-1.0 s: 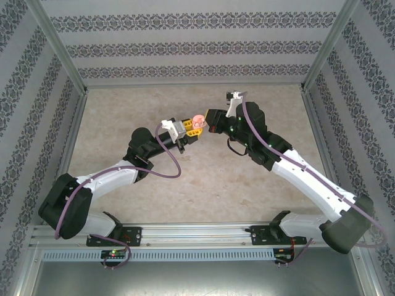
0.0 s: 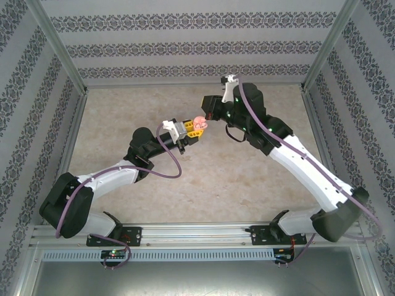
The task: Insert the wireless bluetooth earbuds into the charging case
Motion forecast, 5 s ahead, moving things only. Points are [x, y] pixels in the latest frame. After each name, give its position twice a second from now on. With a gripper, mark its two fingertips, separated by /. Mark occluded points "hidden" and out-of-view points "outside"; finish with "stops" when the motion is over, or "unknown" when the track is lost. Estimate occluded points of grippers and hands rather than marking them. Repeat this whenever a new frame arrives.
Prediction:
pink round charging case: [199, 123] [202, 125] [204, 126] [206, 128] [209, 128] hidden hidden hidden [207, 144] stops
robot's left gripper: [201, 125]/[203, 130] [203, 126]/[204, 130] [205, 126]/[207, 130] [206, 130]/[208, 133] [208, 131]/[211, 132] [207, 142]/[210, 143] [201, 145]/[211, 145] [189, 139]/[207, 141] [164, 110]/[186, 115] [122, 123]/[147, 127] [116, 145]/[138, 147]
robot's right gripper: [203, 100]/[203, 100] [197, 111]/[197, 111] [217, 122]/[218, 122] [240, 135]/[240, 135] [243, 140]/[244, 140] [245, 139]/[245, 139] [244, 139]/[246, 140] [239, 135]/[256, 142] [264, 129]/[287, 139] [272, 134]/[296, 140] [263, 136]/[286, 139]

